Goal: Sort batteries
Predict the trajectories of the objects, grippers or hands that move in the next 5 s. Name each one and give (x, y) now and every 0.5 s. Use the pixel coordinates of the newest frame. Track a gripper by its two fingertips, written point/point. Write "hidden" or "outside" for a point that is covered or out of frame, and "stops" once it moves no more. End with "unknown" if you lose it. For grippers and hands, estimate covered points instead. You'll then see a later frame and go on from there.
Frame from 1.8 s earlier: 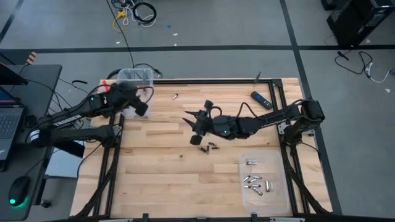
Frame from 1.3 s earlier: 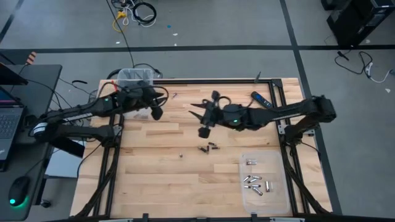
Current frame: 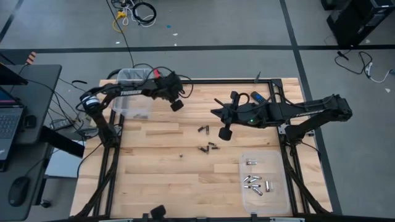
small cylindrical battery: hidden hidden hidden hidden hidden hidden hidden (193, 108) (205, 126) stops
robot's left gripper: (177, 95)/(177, 97) (173, 92)/(174, 93) (172, 94)/(173, 96) (172, 93)/(175, 96) (173, 94)/(175, 98) (175, 98)/(176, 99) (179, 103)/(179, 103) (192, 108)/(192, 108) (202, 124)/(202, 124) (207, 126)/(207, 126) (208, 128)/(208, 128)
robot's right gripper: (211, 112)/(211, 112) (212, 113)/(212, 113) (213, 114)/(213, 114) (213, 114)/(213, 114) (213, 114)/(213, 114) (213, 114)/(213, 114) (213, 116)/(213, 116) (210, 119)/(210, 119) (209, 127)/(209, 126) (206, 130)/(207, 126) (206, 130)/(207, 126)

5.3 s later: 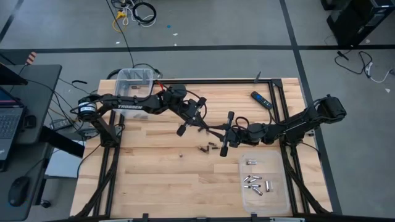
small cylindrical battery: (208, 128) (216, 131) (245, 142) (239, 145) (236, 148) (237, 148) (241, 146) (244, 145) (233, 141) (217, 136) (201, 131)
robot's left gripper: (208, 128)/(208, 128) (208, 128)/(208, 128) (199, 129)/(199, 129) (180, 118)/(180, 118) (172, 118)/(172, 118) (171, 118)/(171, 118) (171, 117)/(171, 117) (171, 117)/(171, 117) (171, 117)/(171, 117) (176, 120)/(176, 120) (188, 127)/(188, 127)
robot's right gripper: (206, 129)/(207, 127) (207, 126)/(207, 125) (211, 112)/(211, 112) (217, 118)/(217, 118) (225, 137)/(225, 137) (230, 146)/(230, 145) (237, 143)/(239, 139) (242, 146)/(244, 142) (242, 145)/(242, 144) (223, 135)/(223, 135) (198, 129)/(198, 129)

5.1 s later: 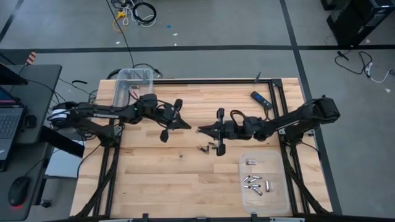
small cylindrical battery: (198, 130) (196, 129) (196, 125) (196, 122) (197, 122) (198, 122) (199, 126) stops
robot's left gripper: (191, 128)/(191, 128) (194, 126)/(191, 132) (195, 119)/(193, 127) (195, 116)/(194, 124) (198, 116)/(197, 124) (198, 121)/(197, 121) (196, 128)/(196, 128) (197, 127)/(197, 127) stops
robot's right gripper: (199, 128)/(199, 128) (198, 127)/(198, 127) (198, 124)/(198, 124) (198, 121)/(198, 121) (199, 119)/(199, 119) (197, 121)/(197, 119) (198, 127)/(200, 121) (201, 133)/(202, 127) (199, 131)/(200, 124) (199, 129)/(200, 123) (199, 128)/(199, 124)

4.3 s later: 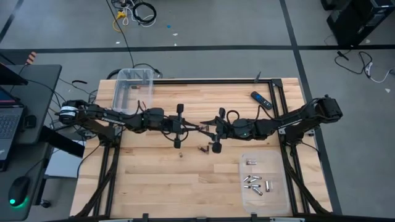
robot's left gripper: (199, 127)/(199, 127) (199, 125)/(199, 126) (199, 124)/(199, 125) (199, 121)/(199, 126) (187, 115)/(188, 122) (161, 119)/(163, 125) (166, 113)/(170, 116) (169, 112)/(171, 115) (168, 111)/(171, 114) (166, 95)/(169, 99) (152, 95)/(152, 95)
robot's right gripper: (199, 130)/(200, 123) (198, 129)/(200, 123) (199, 125)/(199, 125) (199, 123)/(199, 123) (209, 124)/(209, 124) stops

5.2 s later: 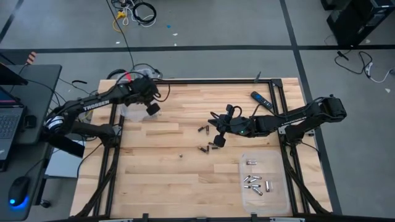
small cylindrical battery: hidden (170, 108) (182, 105) (189, 104) hidden hidden (220, 96) (226, 94) (232, 92) (238, 90) (243, 88)
robot's left gripper: (152, 97)/(152, 97) (159, 95)/(159, 95) (168, 103)/(168, 103) (169, 101)/(169, 101) (163, 92)/(163, 92) (149, 94)/(150, 94) (149, 96)/(149, 96) (149, 97)/(149, 97) (150, 99)/(150, 99) (172, 98)/(172, 98) (200, 91)/(200, 91)
robot's right gripper: (208, 121)/(208, 121) (208, 121)/(208, 121) (208, 120)/(208, 120) (206, 112)/(206, 112) (199, 98)/(199, 98) (207, 92)/(207, 92) (214, 93)/(216, 92) (220, 94)/(224, 92) (216, 95)/(219, 93) (218, 82)/(221, 79) (259, 68)/(259, 67)

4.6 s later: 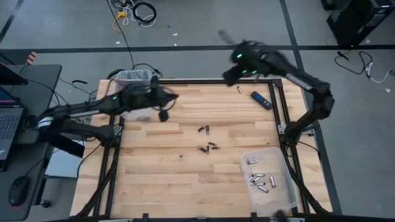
small cylindrical battery: (239, 89) (244, 88) (246, 88) (248, 87) stops
robot's left gripper: (178, 96)/(178, 96) (203, 91)/(203, 91) (196, 92)/(196, 92) (192, 94)/(192, 94) (221, 90)/(221, 90) (238, 85)/(238, 85) (235, 83)/(235, 83) (221, 67)/(221, 67) (196, 35)/(196, 35) (189, 29)/(189, 29) (188, 28)/(188, 28)
robot's right gripper: (229, 74)/(232, 72) (258, 67)/(258, 67) (254, 82)/(254, 82) (256, 75)/(256, 75) (257, 107)/(257, 107) (255, 113)/(255, 113) (256, 99)/(256, 99) (248, 73)/(248, 73) (236, 64)/(236, 64) (233, 83)/(233, 83) (230, 89)/(230, 89)

